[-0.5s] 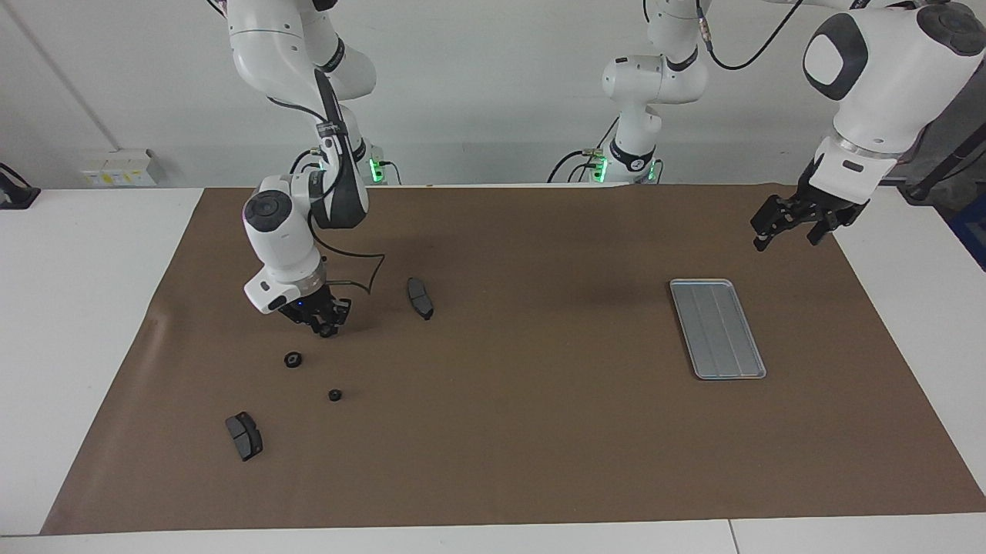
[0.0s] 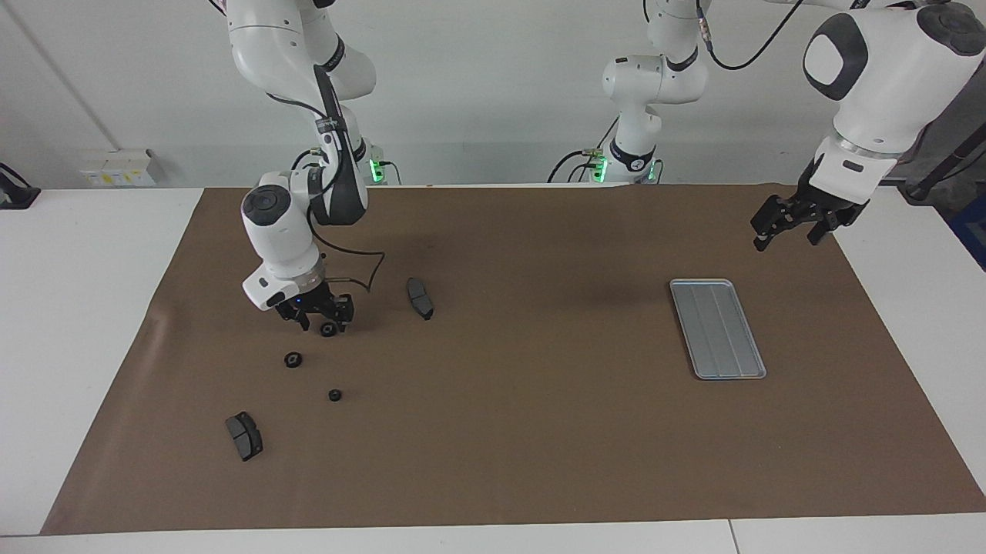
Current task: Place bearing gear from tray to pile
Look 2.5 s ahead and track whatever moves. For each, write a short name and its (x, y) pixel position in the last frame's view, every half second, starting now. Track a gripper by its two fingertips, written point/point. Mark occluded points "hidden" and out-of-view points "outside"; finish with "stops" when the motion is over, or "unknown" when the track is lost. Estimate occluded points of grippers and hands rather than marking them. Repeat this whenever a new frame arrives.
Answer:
robot's right gripper: (309, 328)/(340, 329) (286, 329)/(332, 330) (247, 289)/(298, 293) (217, 234)/(271, 237) (207, 210)/(262, 213) (205, 204)/(261, 207)

